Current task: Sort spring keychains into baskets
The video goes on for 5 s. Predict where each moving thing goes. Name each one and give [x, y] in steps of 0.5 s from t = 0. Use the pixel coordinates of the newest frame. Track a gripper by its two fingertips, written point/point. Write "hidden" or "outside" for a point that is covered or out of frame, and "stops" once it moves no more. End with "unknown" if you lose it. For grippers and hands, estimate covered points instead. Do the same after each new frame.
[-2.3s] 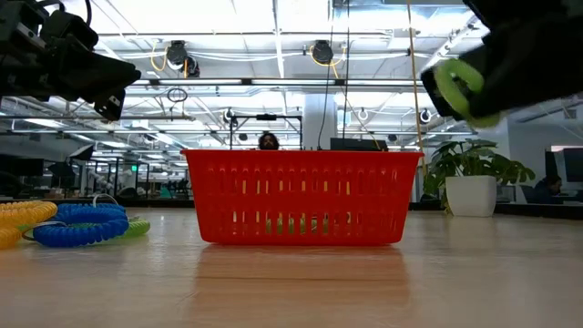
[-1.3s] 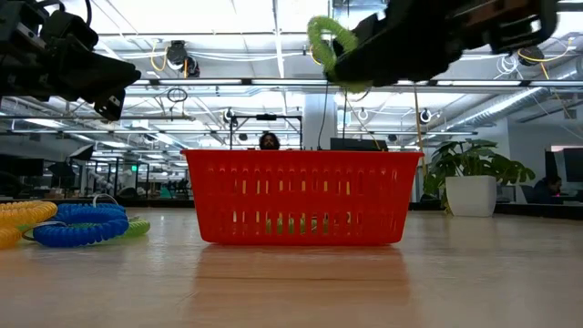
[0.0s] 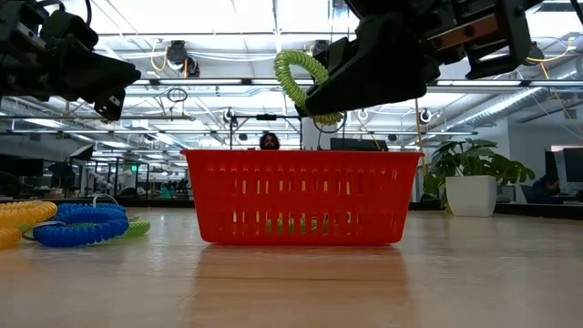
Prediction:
green spring keychain: [308, 88] [307, 149] [305, 209] [305, 221] stops
robot's left gripper: [138, 75]/[133, 70] [138, 75]/[133, 70] [138, 75]/[133, 70] [138, 75]/[133, 70] [138, 75]/[133, 70] [138, 75]/[133, 70] [138, 75]/[133, 70] [138, 75]/[133, 70] [140, 57]/[135, 52] [143, 43]/[139, 39] [151, 108]/[150, 105]
robot's right gripper: [319, 117]/[314, 118] [318, 118]/[314, 118] [316, 120]/[307, 121] [332, 79]/[321, 83] [403, 69]/[399, 72] [433, 79]/[431, 81] [442, 99]/[439, 101] [450, 107]/[448, 108] stops

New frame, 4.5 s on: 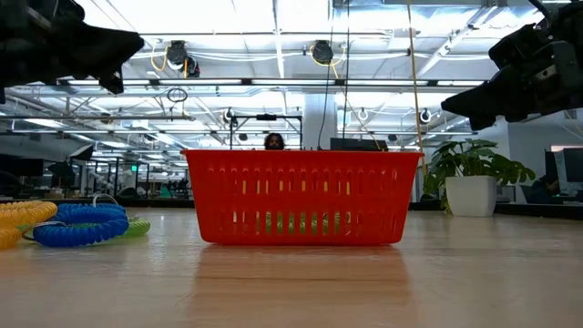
blue spring keychain: [87, 214] [87, 214] [87, 214] [87, 214] [82, 212] [79, 210] [87, 215] [86, 215] [85, 215] [97, 202] [157, 144]
robot's left gripper: [143, 43]/[139, 39] [151, 108]/[150, 105] [144, 145]/[133, 134] [102, 203]/[80, 192] [104, 231]/[82, 231] [110, 236]/[91, 240] [102, 238]/[97, 239] [100, 239]/[96, 240] [99, 239]/[95, 240] [104, 233]/[101, 233] [165, 153]/[163, 153]

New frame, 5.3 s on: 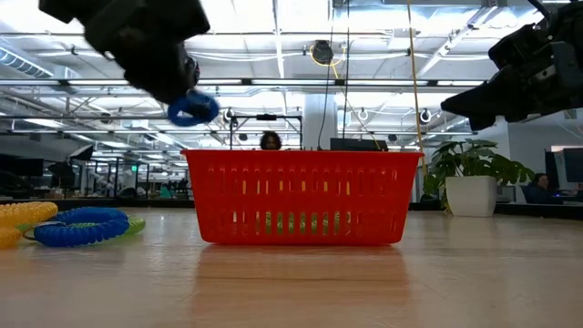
blue spring keychain: [193, 108] [243, 85] [281, 83] [292, 135] [289, 149] [288, 154] [288, 154] [288, 154] [288, 154] hidden hidden
robot's left gripper: [211, 118]/[210, 117] [254, 90]/[254, 89] [295, 88]/[295, 87] [305, 143]/[305, 142] [299, 155]/[299, 155] [299, 155]/[299, 155] [299, 155]/[299, 155] [299, 155]/[299, 155] [299, 155]/[299, 155] [298, 157]/[299, 156] [270, 138]/[264, 134]

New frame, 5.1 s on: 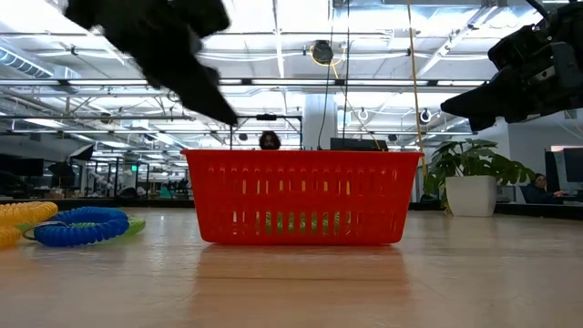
blue spring keychain: [79, 228] [79, 228] [70, 230] [73, 233] [98, 232] [108, 231] [108, 231] [119, 231] [134, 230] [134, 209] [135, 189]
green spring keychain: [107, 228] [107, 228] [113, 229] [123, 227] [112, 226] [107, 226] stops
orange spring keychain: [16, 215] [16, 215] [5, 222] [6, 225] stops
robot's left gripper: [236, 121]/[224, 109] [134, 159]/[90, 148] [124, 225]/[71, 233] [129, 222]/[84, 229] [103, 222]/[102, 223] [113, 164]/[103, 161] [122, 211]/[79, 204] [113, 258]/[65, 264] [101, 265]/[95, 266] [93, 268]/[89, 268] [98, 238]/[92, 238]

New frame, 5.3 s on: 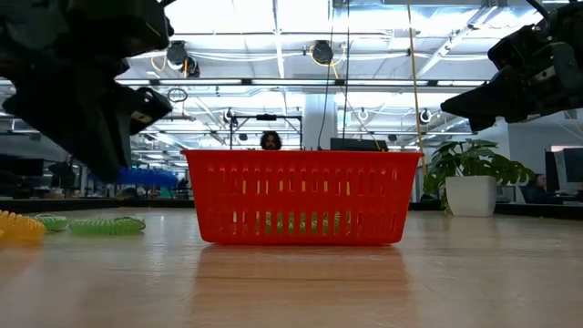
blue spring keychain: [135, 178] [140, 161] [158, 163] [180, 164] hidden [247, 132] [279, 96] [296, 126] hidden hidden hidden
robot's left gripper: [119, 174]/[113, 174] [129, 164]/[124, 164] [151, 163]/[147, 164] [182, 169]/[180, 169] [204, 167]/[203, 167] [245, 134]/[243, 135] [282, 81]/[281, 80] [296, 133]/[295, 133] [295, 162]/[294, 162] [293, 167]/[293, 167] [293, 167]/[292, 168]

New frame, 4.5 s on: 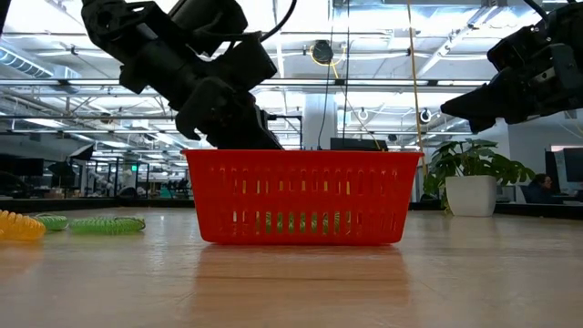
robot's left gripper: [293, 167]/[293, 167] [293, 167]/[292, 168] [293, 168]/[292, 168] [293, 167]/[292, 168] [293, 167]/[292, 167] [295, 165]/[294, 166] [282, 144]/[279, 141] [179, 125]/[167, 117] [121, 192]/[100, 190] [114, 239]/[93, 246] [113, 241]/[93, 247]

